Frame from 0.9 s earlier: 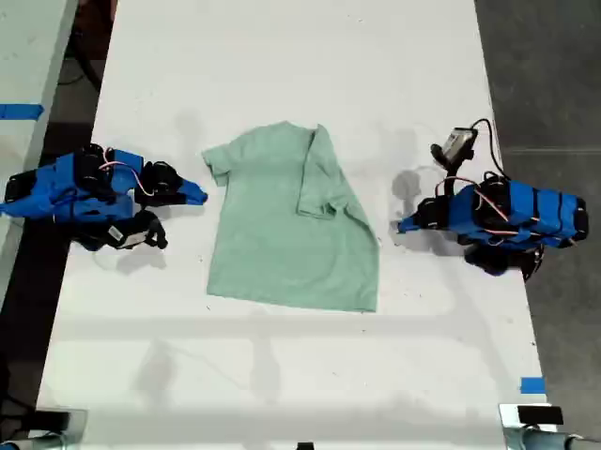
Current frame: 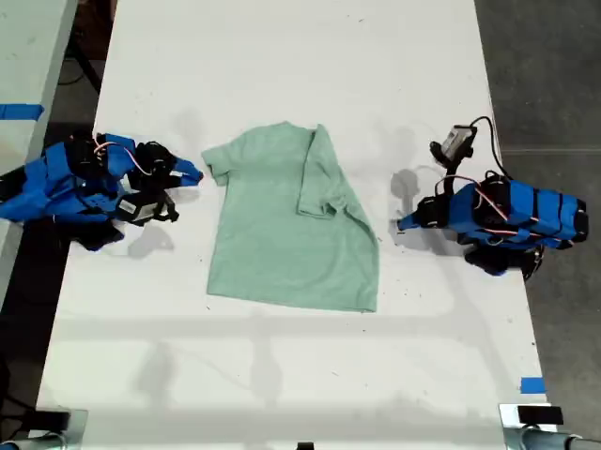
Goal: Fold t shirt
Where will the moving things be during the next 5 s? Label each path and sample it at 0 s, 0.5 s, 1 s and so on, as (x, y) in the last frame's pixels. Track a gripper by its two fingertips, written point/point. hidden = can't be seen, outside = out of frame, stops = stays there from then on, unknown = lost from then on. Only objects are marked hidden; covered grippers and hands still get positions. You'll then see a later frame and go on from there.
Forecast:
robot's left gripper: (197, 185)/(198, 183) (189, 155)/(200, 151) (204, 154)/(218, 150) (209, 168)/(219, 166) (200, 170)/(201, 170) (252, 151)/(253, 151) (263, 178)/(264, 178) (273, 183)/(291, 190) (206, 129)/(211, 125) (202, 163)/(202, 162) (198, 164)/(198, 164)

